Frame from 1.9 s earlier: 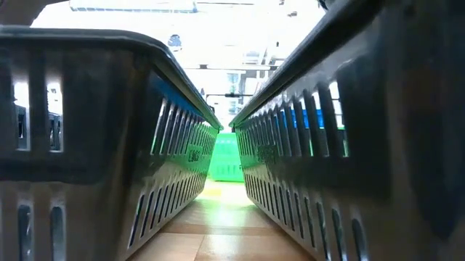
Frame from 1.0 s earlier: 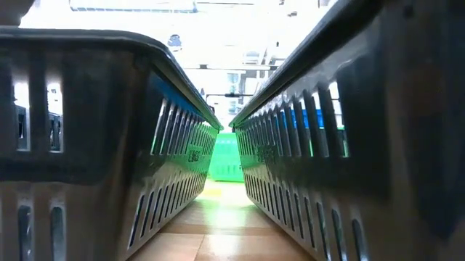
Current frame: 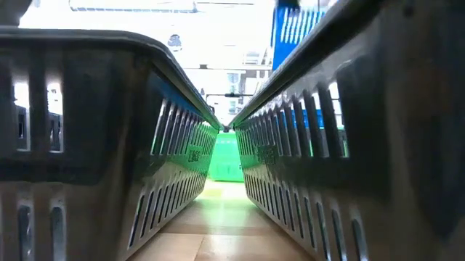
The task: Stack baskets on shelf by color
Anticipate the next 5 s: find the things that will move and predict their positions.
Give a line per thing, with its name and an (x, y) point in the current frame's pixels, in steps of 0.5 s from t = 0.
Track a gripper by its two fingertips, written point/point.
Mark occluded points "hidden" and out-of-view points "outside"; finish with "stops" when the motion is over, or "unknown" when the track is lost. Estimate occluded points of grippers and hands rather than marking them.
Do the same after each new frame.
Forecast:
blue plastic basket: (307, 42) (302, 96) (305, 103) (305, 104) (305, 108) (304, 118) (304, 120) (308, 120) (314, 119) (318, 119) (318, 119)
robot's left gripper: (296, 20)/(296, 20) (293, 75)/(293, 75) (297, 75)/(297, 75) (297, 78)/(297, 78) (292, 93)/(292, 93) (294, 90)/(295, 91) (248, 84)/(248, 84) (254, 118)/(254, 118) (284, 114)/(284, 114) (298, 121)/(298, 121) (297, 116)/(297, 116)

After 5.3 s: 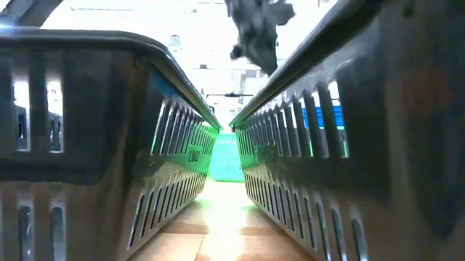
green plastic basket: (238, 157) (238, 157) (239, 156) (240, 155) (248, 115) (259, 78) (266, 99) (263, 126) (266, 130) (270, 133) (273, 136)
robot's left gripper: (276, 75)/(276, 75) (243, 59)/(239, 55) (251, 133)/(247, 141) (243, 147)/(243, 148) (236, 112)/(236, 112) (250, 69)/(250, 69) (261, 88)/(261, 88) (257, 115)/(257, 115) (261, 118)/(261, 118) (266, 116)/(265, 117) (270, 112)/(267, 115)

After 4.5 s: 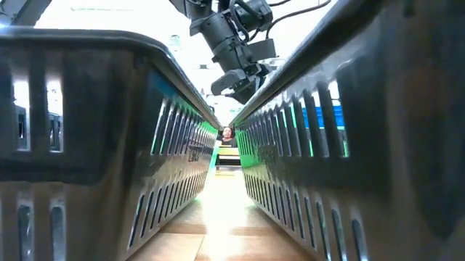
green plastic basket: (185, 157) (185, 157) (185, 157) (185, 156) (187, 155) (198, 120) (226, 88) (264, 70) (272, 78) (272, 93) (272, 107)
robot's left gripper: (266, 116)/(265, 117) (270, 112)/(267, 115) (240, 87)/(232, 90) (183, 133)/(169, 138) (175, 147)/(167, 152) (174, 127)/(174, 127) (238, 47)/(238, 47) (264, 62)/(264, 62) (269, 93)/(269, 93) (271, 96)/(271, 96) (268, 98)/(268, 99)

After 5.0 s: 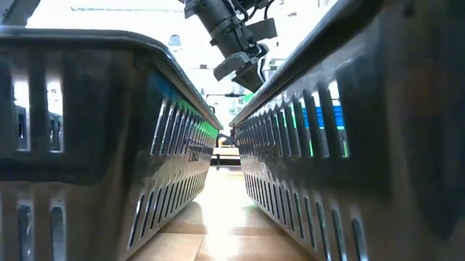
green plastic basket: (272, 107) (275, 110) (278, 112) (279, 115) (273, 121) (262, 131) (260, 131) (258, 132) (255, 132) stops
robot's left gripper: (268, 98)/(268, 99) (264, 95)/(262, 100) (283, 80)/(283, 83) (274, 91)/(275, 93) (273, 94)/(274, 94) (270, 105)/(270, 106) (266, 100)/(266, 100) (263, 90)/(263, 90) (260, 90)/(260, 92) (263, 82)/(264, 85) (265, 120)/(265, 120)

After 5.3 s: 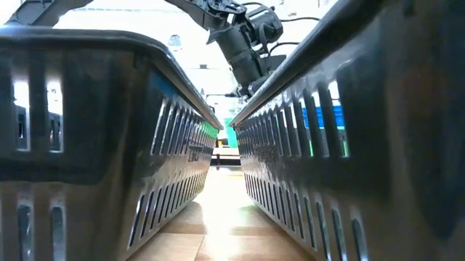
green plastic basket: (273, 136) (283, 139) stops
green plastic basket: (255, 133) (280, 136) stops
black slotted basket: (352, 138) (352, 138) (352, 138) (352, 138) (352, 138) (352, 138) (350, 137) (347, 136) (345, 135) (345, 135) (343, 127)
robot's left gripper: (272, 120)/(272, 120) (286, 125)/(286, 125) (286, 111)/(286, 111) (246, 92)/(246, 92) (235, 132)/(235, 132) (239, 131)/(239, 131) (289, 90)/(289, 90) (335, 107)/(336, 109) (326, 130)/(326, 133) (323, 91)/(321, 84) (316, 111)/(314, 110)

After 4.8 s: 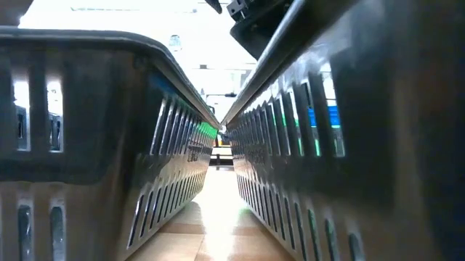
black slotted basket: (345, 135) (340, 114) (357, 154) stops
green plastic basket: hidden (323, 165) (323, 165) (323, 165) (304, 125) (267, 49) (265, 62) (269, 80) (264, 60) (257, 54) (254, 65)
robot's left gripper: (312, 109)/(309, 107) (314, 140)/(310, 145) (314, 143)/(311, 150) (318, 166)/(315, 174) (320, 151)/(319, 152) (261, 43)/(261, 43) (260, 59)/(260, 59) (260, 94)/(260, 94) (257, 56)/(257, 56) (242, 50)/(242, 50) (246, 74)/(246, 74)

